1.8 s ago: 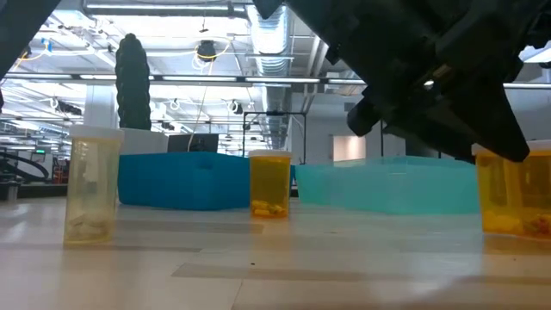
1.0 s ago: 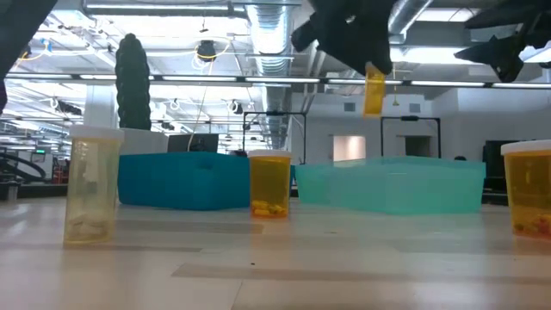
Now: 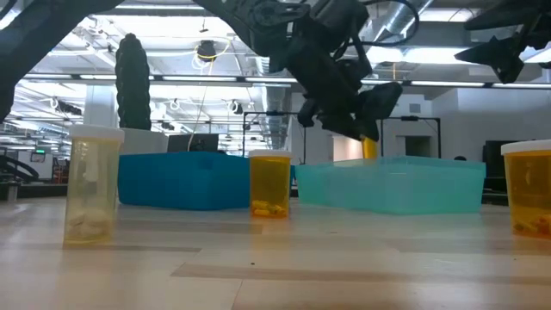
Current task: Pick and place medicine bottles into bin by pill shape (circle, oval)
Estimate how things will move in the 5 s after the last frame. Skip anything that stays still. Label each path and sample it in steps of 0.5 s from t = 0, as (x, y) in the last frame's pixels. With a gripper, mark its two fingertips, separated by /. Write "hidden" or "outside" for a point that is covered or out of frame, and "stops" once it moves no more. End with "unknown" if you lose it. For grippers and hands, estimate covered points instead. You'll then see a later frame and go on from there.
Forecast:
slim amber pill bottle: (369, 150) (379, 157) (377, 164) hidden hidden hidden hidden hidden hidden hidden hidden
robot's left gripper: (366, 140)/(378, 140) (377, 144)/(387, 144) (377, 150)/(386, 150) (383, 160)/(392, 162) (377, 176)/(386, 178) (373, 178)/(385, 182) (369, 176)/(386, 181) (367, 148)/(382, 152) (343, 80)/(358, 73) outside (155, 21)/outside

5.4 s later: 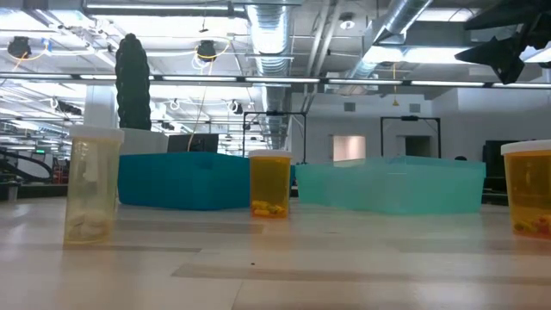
pale yellow pill bottle: (93, 184) (93, 184) (93, 184) (93, 184) (93, 184) (93, 184) (192, 139) (291, 94) (371, 93) (391, 154) (381, 178)
robot's left gripper: outside (207, 33)/outside (144, 104)/(125, 69) (125, 128)/(95, 103) (123, 148)/(91, 132) (116, 147)/(97, 138) (145, 99)/(136, 82) (307, 31)/(317, 20) (367, 80)/(378, 73) (386, 135)/(398, 133) (378, 158)/(389, 159)
robot's right gripper: (464, 30)/(456, 57) (464, 32)/(457, 59) (466, 39)/(459, 66) (465, 39)/(458, 65) (465, 38)/(458, 65) (465, 38)/(458, 65) (465, 38)/(458, 65) (465, 38)/(458, 65) (466, 42)/(459, 68) stops

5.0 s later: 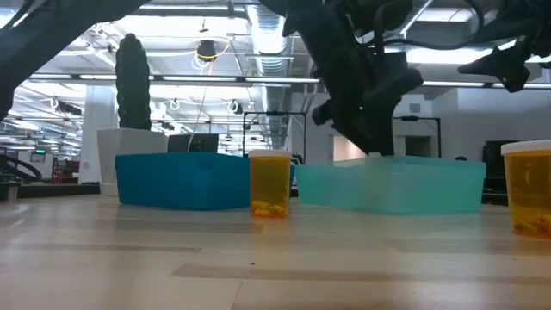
robot's left gripper: (378, 158)/(389, 159) (373, 163)/(383, 164) (372, 169)/(382, 171) (371, 169)/(382, 170) (368, 168)/(384, 170) (360, 150)/(378, 152) (315, 61)/(329, 46) (291, 75)/(296, 59) (287, 32)/(301, 4) (293, 117)/(302, 101) (282, 147)/(286, 144)

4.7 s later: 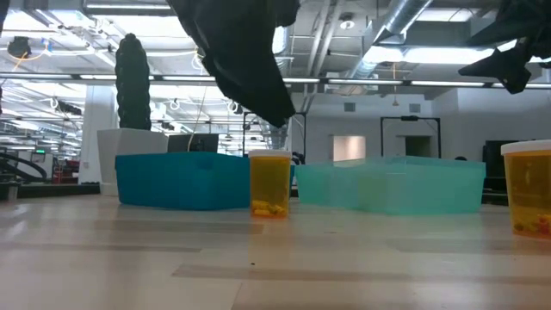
wide amber pill bottle: (270, 183) (270, 183) (273, 177) (283, 132) (261, 69) hidden hidden hidden hidden hidden hidden
robot's left gripper: (283, 126)/(291, 118) (279, 168)/(282, 170) (276, 168)/(281, 168) (303, 116)/(316, 103) (232, 56)/(240, 53) (197, 87)/(210, 81) (207, 101)/(202, 98) (212, 142)/(181, 138) (211, 158)/(174, 155) (205, 173)/(166, 173) (204, 193)/(166, 192)
robot's right gripper: (467, 46)/(460, 72) (467, 47)/(461, 73) (468, 49)/(461, 74) (468, 50)/(461, 74) (468, 50)/(461, 74) (468, 50)/(462, 75) (468, 53)/(463, 78) (469, 55)/(464, 80) stops

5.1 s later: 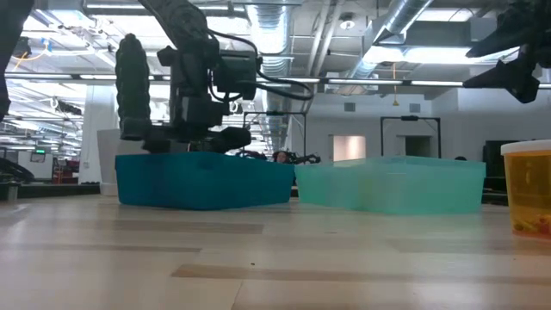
wide amber pill bottle: hidden hidden (213, 115) (242, 47) (247, 35) (222, 90) (197, 145) (200, 177) (196, 183) (186, 182) (183, 182)
robot's left gripper: (204, 192)/(169, 192) (199, 192)/(177, 192) (208, 155)/(190, 154) (236, 63)/(233, 56) (264, 19)/outside (207, 56)/(200, 32) (188, 175)/(190, 163) (206, 208)/(212, 208) (203, 217)/(210, 221) (181, 169)/(181, 169) (164, 116)/(142, 86)

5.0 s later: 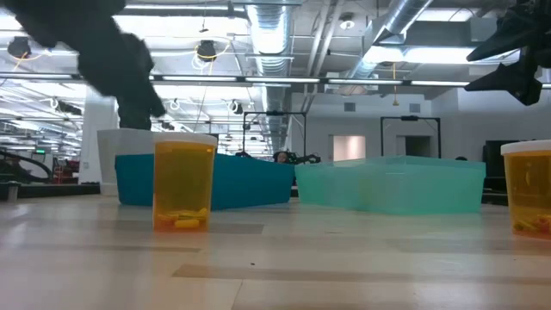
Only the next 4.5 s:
wide amber pill bottle: (183, 182) (183, 182) (183, 182) (184, 182) (185, 182) (195, 152) (213, 104) (220, 92) (203, 145) hidden
robot's left gripper: (164, 116)/(142, 86) (216, 87)/(188, 57) (206, 128)/(165, 104) (209, 147)/(164, 133) (210, 159)/(166, 151) (208, 158)/(178, 152) (234, 89)/(217, 77) (221, 80)/(221, 75) (208, 142)/(209, 143) (206, 163)/(207, 165)
robot's right gripper: (466, 61)/(465, 86) (467, 63)/(466, 88) (468, 66)/(468, 91) (469, 69)/(469, 93) stops

